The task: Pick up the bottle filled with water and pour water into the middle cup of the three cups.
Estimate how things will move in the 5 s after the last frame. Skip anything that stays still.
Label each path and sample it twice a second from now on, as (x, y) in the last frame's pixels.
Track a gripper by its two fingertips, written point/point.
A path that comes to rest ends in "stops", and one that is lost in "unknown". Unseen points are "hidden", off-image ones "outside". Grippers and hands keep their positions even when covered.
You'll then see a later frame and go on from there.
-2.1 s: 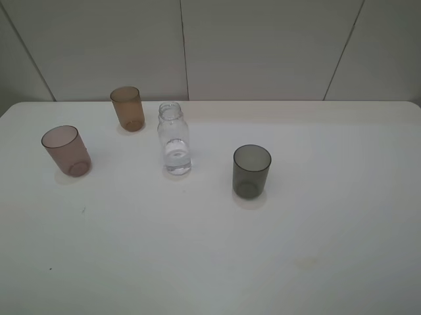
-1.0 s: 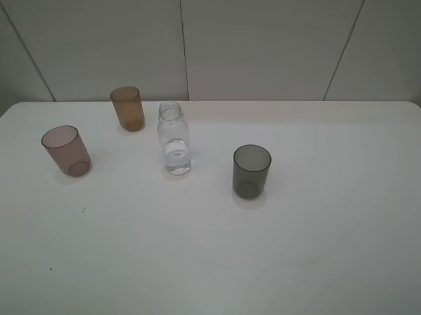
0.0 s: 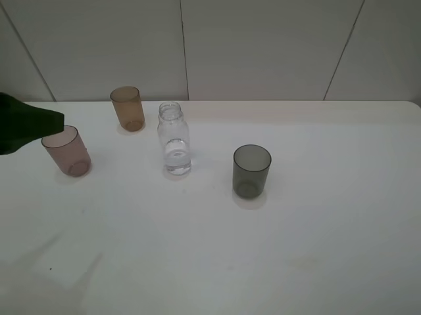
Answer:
clear plastic bottle: (174, 139) (174, 139) (174, 139) (174, 139) (174, 139) (176, 139) (180, 138) (177, 116) (174, 95) (135, 74) (75, 56)
black robot gripper: (26, 110)/(64, 122) (110, 127)/(152, 144) (132, 133)/(172, 144) (145, 143)/(188, 155) (151, 137)/(193, 147) (158, 135)/(196, 144) (166, 136)/(199, 142) (163, 117)/(197, 123) (161, 98)/(195, 104) (122, 71)/(154, 81) (62, 42)/(90, 58)

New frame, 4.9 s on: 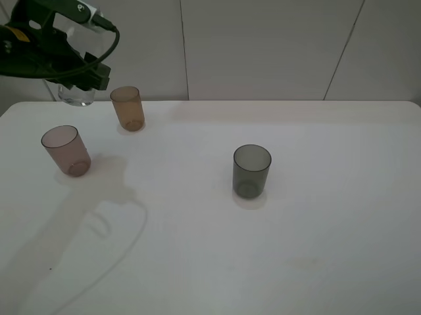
clear plastic bottle: (82, 58) (51, 51) (53, 63) (55, 67) (58, 70) (61, 72) (63, 74) (66, 76) (70, 76) (73, 70) (74, 67)
black robot gripper: (68, 45)/(97, 60) (42, 36)/(67, 55) (46, 47)/(68, 69) (52, 53)/(67, 79) (56, 57)/(67, 85) (59, 60)/(68, 92) (63, 60)/(70, 90) (67, 61)/(72, 89) (73, 62)/(75, 91) (77, 57)/(78, 87) (79, 55)/(78, 85)

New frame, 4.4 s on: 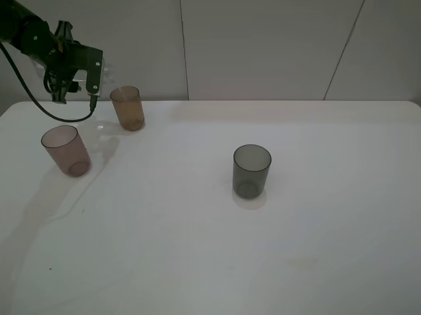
clear plastic bottle: (72, 71) (73, 68) (75, 65) (75, 62) (75, 60) (76, 58) (79, 58) (82, 57) (88, 52) (100, 40) (112, 29)
black robot gripper: (77, 58)/(78, 88) (79, 56)/(78, 85) (81, 53)/(78, 83) (83, 51)/(78, 80) (83, 49)/(76, 78) (86, 48)/(76, 75) (89, 48)/(78, 74) (93, 47)/(79, 74) (96, 43)/(86, 68) (100, 32)/(101, 56) (105, 21)/(117, 43)

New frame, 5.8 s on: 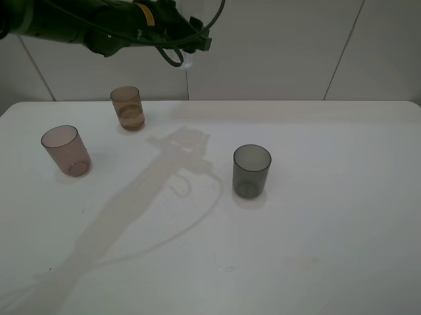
clear plastic bottle: (187, 24) (193, 78) (196, 108) (198, 119) (195, 122) stops
black robot gripper: (172, 12)/(201, 24) (181, 72)/(210, 82) (185, 104)/(215, 113) (187, 114)/(217, 124) (180, 109)/(219, 121) (177, 83)/(222, 95) (137, 40)/(181, 55) outside outside outside outside

